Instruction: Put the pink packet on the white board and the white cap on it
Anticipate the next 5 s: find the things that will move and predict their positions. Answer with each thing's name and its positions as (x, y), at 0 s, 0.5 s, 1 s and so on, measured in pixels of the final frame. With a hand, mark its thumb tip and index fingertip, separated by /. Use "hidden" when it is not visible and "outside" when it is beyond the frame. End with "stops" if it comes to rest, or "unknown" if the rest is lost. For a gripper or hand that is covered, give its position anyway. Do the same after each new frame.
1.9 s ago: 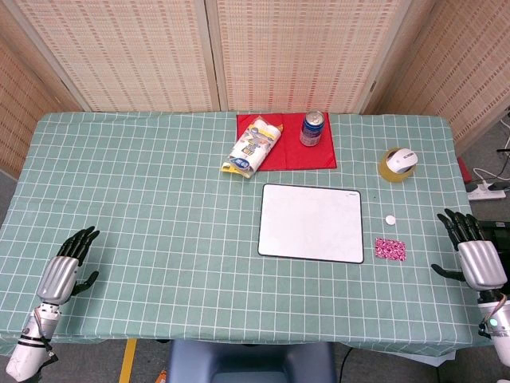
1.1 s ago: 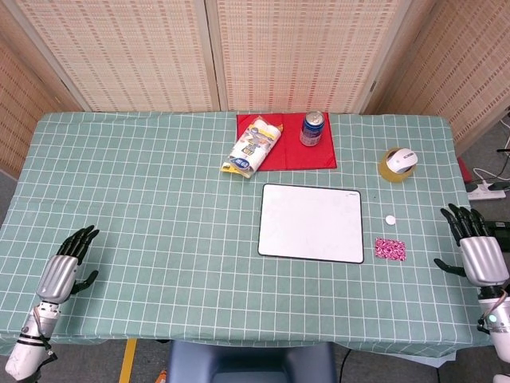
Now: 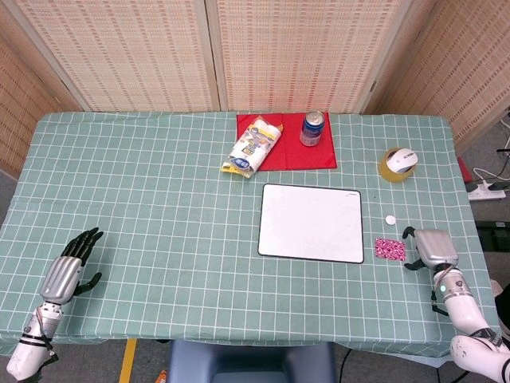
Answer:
pink patterned packet: (390, 249) (390, 249) (390, 249) (390, 248) (390, 248) (373, 239) (328, 227) (318, 223) (319, 227) stops
right robot hand: (405, 265)/(403, 238) (395, 263)/(394, 237) (394, 263)/(392, 236) (394, 262)/(392, 237) (393, 260)/(392, 238) (378, 251)/(375, 228) (335, 239)/(330, 217) (324, 234)/(320, 213) (352, 230)/(349, 201) (392, 225)/(393, 206) (398, 223)/(399, 213)

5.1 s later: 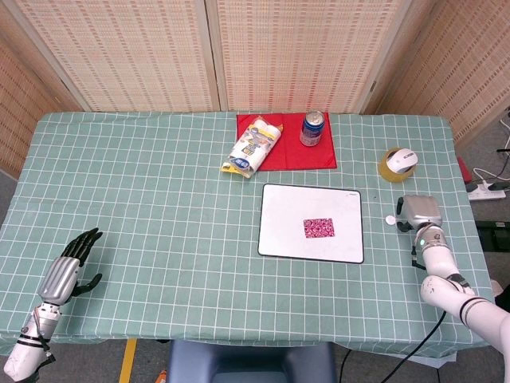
small white cap: (390, 220) (390, 220) (390, 220) (390, 220) (390, 220) (390, 220) (390, 220) (390, 220) (373, 218) (340, 223) (324, 226)
right robot hand: (398, 223)/(398, 214) (396, 225)/(396, 214) (394, 226)/(393, 214) (391, 228)/(391, 213) (388, 229)/(387, 214) (390, 227)/(390, 214) (390, 228)/(390, 215) (389, 227)/(389, 215) (373, 225)/(372, 212) (342, 230)/(338, 217) (327, 233)/(322, 220)

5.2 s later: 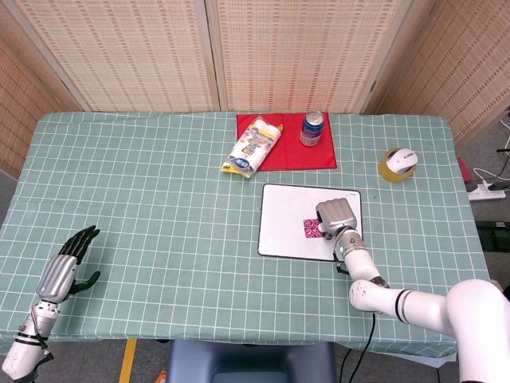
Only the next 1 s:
right robot hand: (325, 234)/(320, 221) (334, 230)/(330, 209) (412, 236)/(425, 190)

